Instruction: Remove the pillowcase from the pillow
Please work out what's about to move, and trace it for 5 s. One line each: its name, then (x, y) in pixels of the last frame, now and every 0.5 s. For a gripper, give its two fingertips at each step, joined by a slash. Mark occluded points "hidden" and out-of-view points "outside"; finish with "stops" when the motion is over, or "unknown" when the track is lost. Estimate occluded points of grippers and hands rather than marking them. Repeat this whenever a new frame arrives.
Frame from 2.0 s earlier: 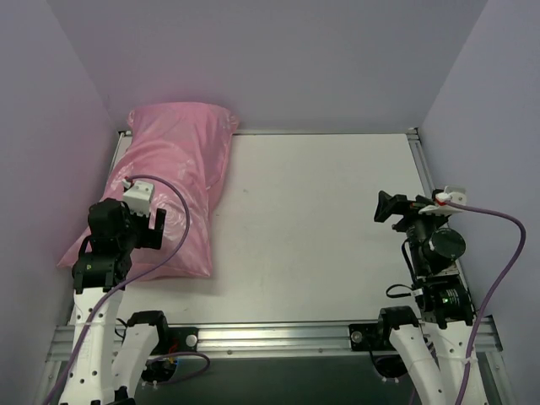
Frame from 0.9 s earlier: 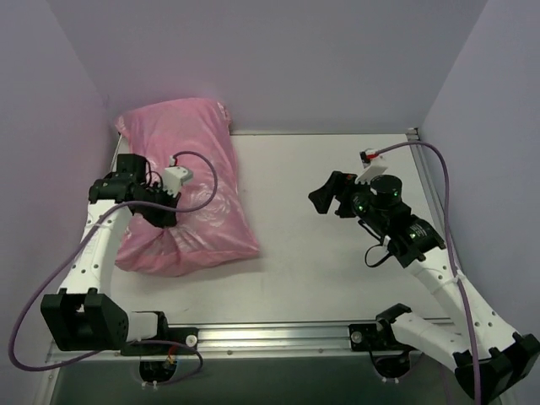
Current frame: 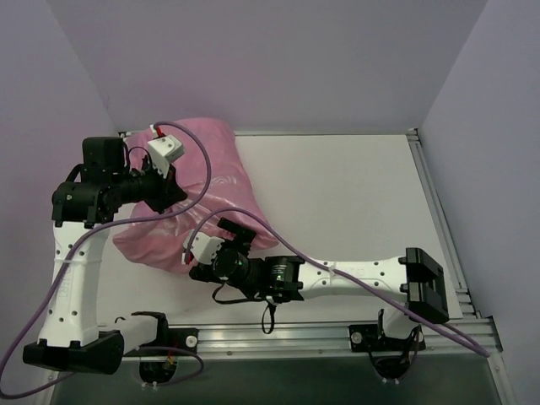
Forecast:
pink pillowcase: (194, 197) (191, 191) (244, 180) (249, 181) (251, 176) (245, 184) (228, 204) (211, 225) (203, 223) (199, 221) (195, 221)
white pillow: hidden hidden hidden hidden hidden hidden hidden (211, 231) (205, 224) (202, 222) (201, 221)
robot's left gripper: (187, 195)/(187, 195) (163, 169)/(187, 189) (128, 165)/(160, 179) (128, 199)/(154, 201) (135, 189)/(159, 190) (150, 187)/(150, 187) (91, 118)/(91, 118) (137, 159)/(137, 159) (127, 158)/(154, 155) (182, 141)/(210, 156) (214, 212)/(214, 212)
robot's right gripper: (209, 255)/(228, 225) (221, 221)/(222, 220) (318, 185)/(319, 185) (329, 182)/(330, 182) (337, 172)/(338, 172) (335, 174)/(336, 174) (284, 253)/(286, 252) (282, 248)/(288, 249) (320, 168)/(336, 170) (269, 197)/(283, 195) (299, 202)/(299, 202)

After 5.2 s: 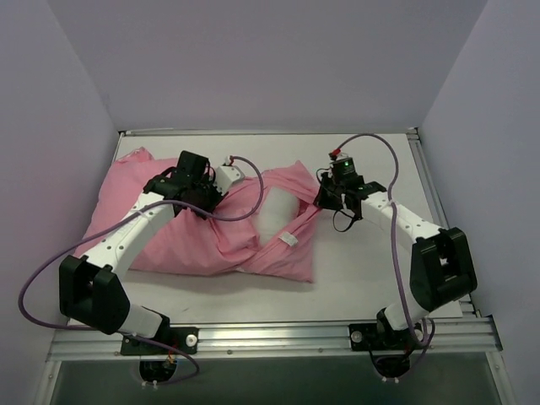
pink pillowcase: (194, 221) (192, 222) (192, 222) (192, 219) (192, 218) (191, 219) (189, 220) (186, 221) (183, 215) (184, 206) (185, 201)
white pillow: (201, 221) (200, 222) (200, 222) (200, 219) (200, 218) (199, 219) (195, 220) (192, 221) (190, 214) (191, 204) (192, 198)
robot's left gripper: (213, 210)/(213, 210) (217, 179)/(229, 201) (289, 206)/(294, 229) (280, 200)/(287, 224) (282, 189)/(291, 213) (278, 207)/(278, 207) (275, 213)/(275, 213) (274, 212)/(274, 212) (253, 204)/(253, 204) (257, 167)/(257, 167) (264, 166)/(264, 166)
robot's right gripper: (316, 203)/(316, 203) (305, 211)/(305, 211) (305, 209)/(305, 209) (304, 196)/(304, 196) (306, 197)/(306, 197) (307, 196)/(307, 196) (284, 169)/(298, 172) (280, 180)/(281, 180) (302, 180)/(302, 180) (292, 185)/(306, 186) (284, 170)/(300, 173)

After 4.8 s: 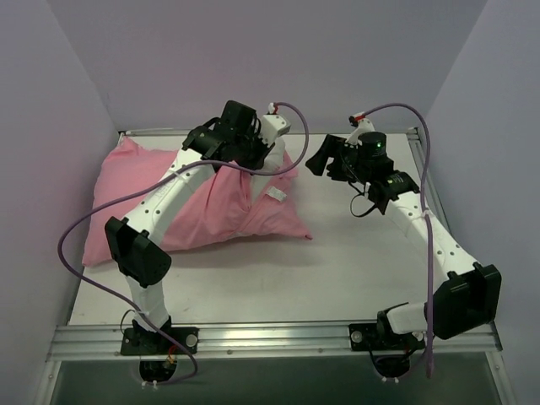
pink pillowcase: (186, 201) (185, 201) (182, 196) (174, 193) (178, 195) (178, 196) (172, 199) (164, 200) (160, 202) (156, 206) (161, 209)
white pillow: (192, 198) (192, 198) (192, 192) (190, 184) (195, 187) (195, 188) (186, 194) (179, 198) (179, 200) (190, 205) (201, 213)
robot's left gripper: (263, 166)/(263, 166) (264, 165)/(264, 165) (256, 149)/(256, 149) (229, 119)/(229, 119) (248, 138)/(248, 138) (252, 140)/(252, 140) (244, 135)/(261, 150) (179, 179)/(202, 201) (188, 206)/(188, 206) (141, 219)/(141, 219) (130, 217)/(149, 226)
robot's right gripper: (307, 163)/(324, 166) (265, 176)/(277, 179) (279, 192)/(279, 192) (287, 213)/(287, 213) (297, 163)/(320, 163) (250, 179)/(271, 173) (248, 181)/(249, 181) (243, 186)/(244, 187) (246, 194)/(248, 195) (279, 206)/(280, 207) (275, 238)/(277, 238)

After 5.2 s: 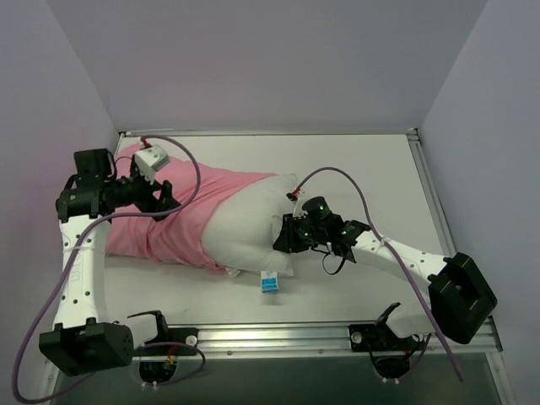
pink pillowcase: (167, 210) (160, 213) (163, 213) (160, 219) (155, 226) (153, 228) (158, 225) (164, 222) (166, 209) (171, 197) (175, 197)
white pillow: (204, 217) (202, 220) (207, 219) (207, 223) (205, 228) (204, 229) (207, 227) (211, 225) (214, 219) (219, 217) (221, 221)
robot's left gripper: (163, 187)/(181, 204) (245, 181)/(254, 192) (237, 166)/(238, 166) (199, 177)/(199, 177) (214, 166)/(214, 166) (212, 169)/(213, 169) (180, 175)/(200, 188) (162, 241)/(181, 260) (146, 236)/(146, 236) (141, 225)/(141, 225) (146, 215)/(146, 215)
robot's right gripper: (275, 246)/(277, 246) (279, 251)/(281, 250) (283, 255)/(284, 254) (284, 253)/(286, 253) (281, 177)/(309, 174) (238, 209)/(258, 201) (247, 203)/(248, 203) (257, 197)/(258, 197) (275, 193)/(276, 193) (276, 195)/(277, 195) (247, 211)/(267, 193)

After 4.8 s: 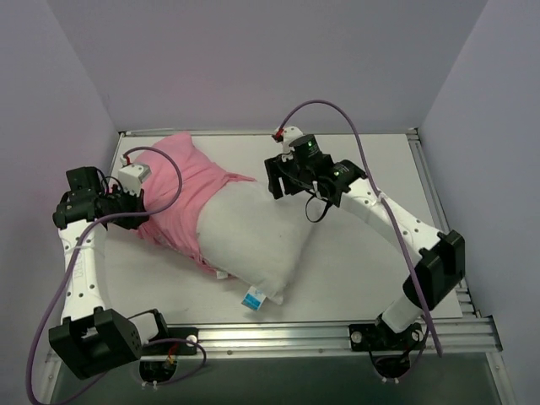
pink pillowcase: (175, 197) (175, 196) (173, 194) (165, 200) (157, 207) (168, 204) (175, 210) (167, 209) (166, 211) (157, 224) (157, 223)
white pillow: (220, 220) (222, 222) (219, 219) (209, 208) (216, 208) (227, 208) (233, 215) (231, 218) (231, 221) (224, 225) (226, 220)
robot's left gripper: (148, 217)/(148, 217) (146, 214)/(146, 214) (145, 210)/(145, 210) (146, 214)/(146, 214) (136, 232)/(136, 232) (130, 220)/(150, 231) (204, 167)/(220, 184) (240, 172)/(241, 173) (187, 164)/(187, 164) (210, 164)/(210, 164) (209, 168)/(209, 168)
robot's right gripper: (269, 188)/(286, 181) (220, 265)/(233, 237) (213, 269)/(221, 242) (246, 234)/(247, 233) (266, 230)/(266, 229) (267, 239)/(267, 238) (263, 259)/(264, 258) (261, 266)/(262, 266) (253, 266)/(254, 266) (256, 244)/(259, 243) (246, 183)/(269, 175)

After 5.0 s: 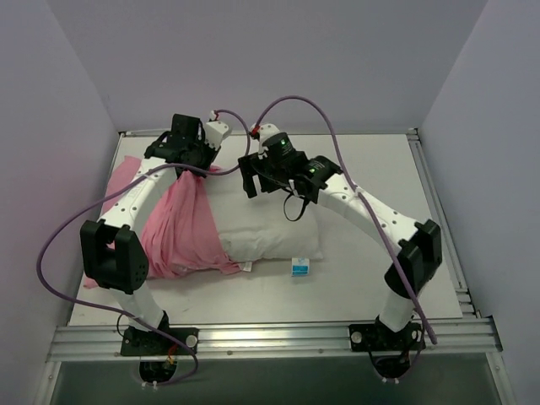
pink pillowcase: (157, 223) (165, 221) (197, 212) (215, 205) (219, 202) (222, 201) (231, 177) (226, 158) (226, 154) (234, 148) (199, 157)
white pillow: (226, 219) (232, 217) (254, 211) (272, 207) (278, 204) (278, 202) (275, 196) (285, 188) (292, 184) (304, 176) (296, 184)
robot's left gripper: (209, 168)/(209, 168) (197, 162)/(205, 167) (134, 173)/(161, 184) (148, 235)/(168, 248) (152, 241)/(152, 241) (151, 212)/(151, 212) (131, 120)/(131, 120) (101, 82)/(101, 82) (87, 76)/(87, 76) (92, 80)/(92, 80) (24, 87)/(24, 87)
robot's right gripper: (245, 185)/(268, 176) (256, 198)/(257, 198) (288, 187)/(289, 187) (309, 185)/(309, 185) (315, 183)/(315, 183) (304, 158)/(306, 158) (295, 201)/(295, 201) (305, 191)/(305, 191) (324, 184)/(324, 184) (360, 178)/(360, 178) (366, 181)/(366, 181)

